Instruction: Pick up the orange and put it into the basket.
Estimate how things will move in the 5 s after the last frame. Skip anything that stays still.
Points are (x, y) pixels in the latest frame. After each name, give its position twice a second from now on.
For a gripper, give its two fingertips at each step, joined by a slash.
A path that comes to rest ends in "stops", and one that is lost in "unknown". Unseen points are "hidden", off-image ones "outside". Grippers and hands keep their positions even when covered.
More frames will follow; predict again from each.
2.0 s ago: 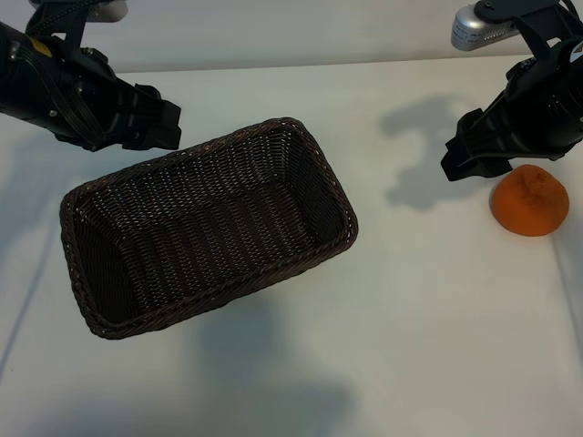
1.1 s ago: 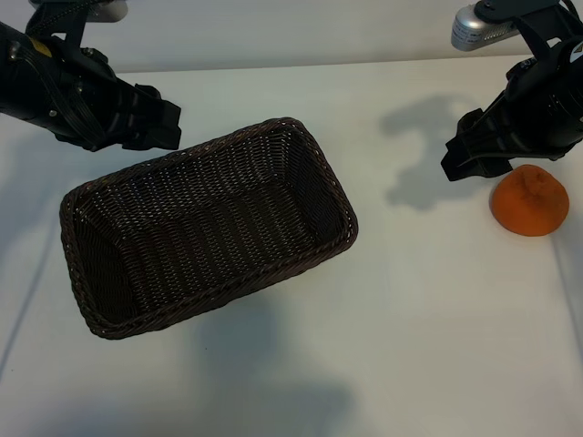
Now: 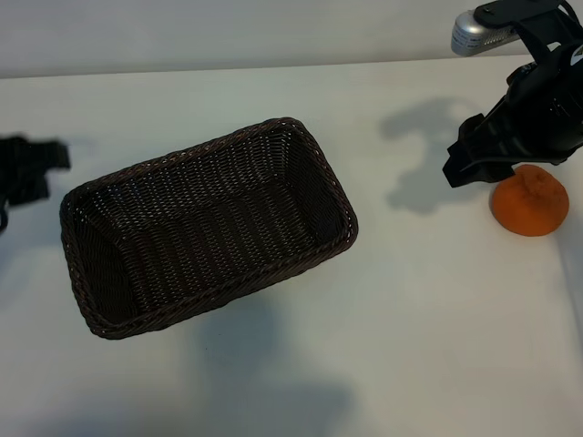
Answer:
dark brown wicker basket: (209, 228) (209, 228) (209, 228) (210, 227) (212, 227) (215, 226) (225, 223) (240, 223) (248, 210) (250, 175) (270, 146)
robot's left gripper: outside/(44, 179) (1, 245)/(53, 229) (55, 263)/(102, 247) (66, 270)/(111, 254) (84, 279)/(127, 264) (99, 286)/(139, 271) (116, 276)/(132, 270) (133, 260)/(143, 256) (143, 238)/(152, 234) (144, 195)/(153, 192) (169, 165)/(178, 162)

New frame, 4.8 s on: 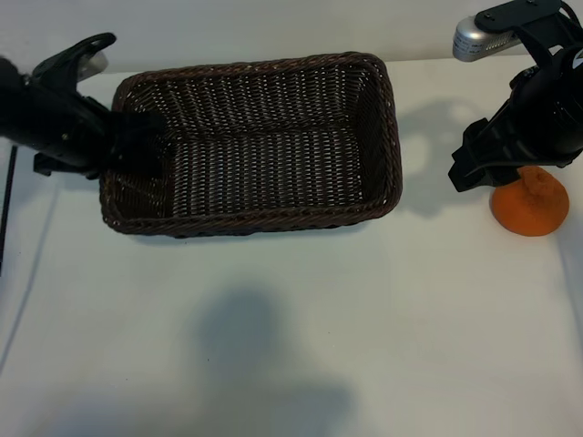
dark brown wicker basket: (252, 147) (305, 145) (314, 160) (325, 171) (334, 171) stops
robot's left gripper: (152, 172)/(161, 169) (207, 164)/(216, 162) (225, 186)/(234, 184) (229, 186)/(238, 183) (208, 181)/(250, 171) (179, 151)/(223, 145) (114, 113)/(162, 111) outside/(9, 85) outside outside outside

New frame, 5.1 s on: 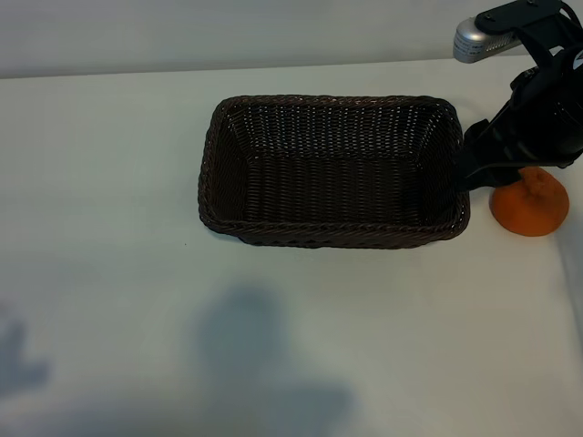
orange: (529, 200) (529, 200) (529, 200) (529, 200) (529, 200) (529, 200) (529, 200) (529, 200) (531, 201) (533, 202) (554, 124)
robot's right gripper: (461, 182)/(504, 165) (461, 182)/(504, 165) (461, 182)/(504, 165) (461, 182)/(504, 165) (461, 175)/(505, 157) (511, 157)/(562, 144) (537, 161)/outside (517, 177)/(564, 175) (513, 200)/(551, 199) (534, 204)/(542, 203) (560, 123)/(569, 122)

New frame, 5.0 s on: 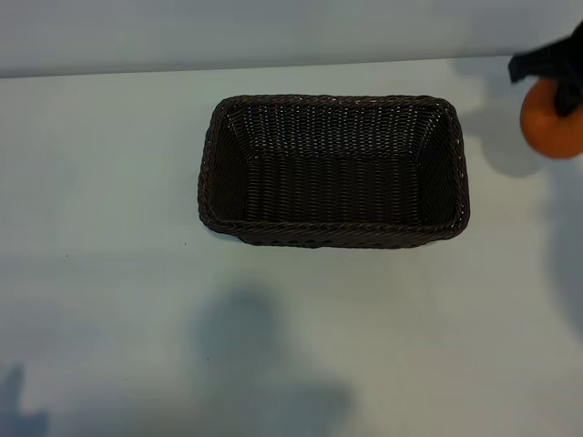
orange: (556, 117) (540, 108) (401, 128) (376, 152) (375, 180) (368, 187) (364, 190) stops
robot's right gripper: (562, 112)/(571, 112) (541, 98)/(550, 97) (396, 116)/(403, 113) (373, 143)/(380, 141) (374, 171)/(381, 168) (361, 176)/(384, 168) (348, 182)/(386, 169) (368, 88)/(410, 76) (485, 33)/(530, 29) (549, 23)/outside outside

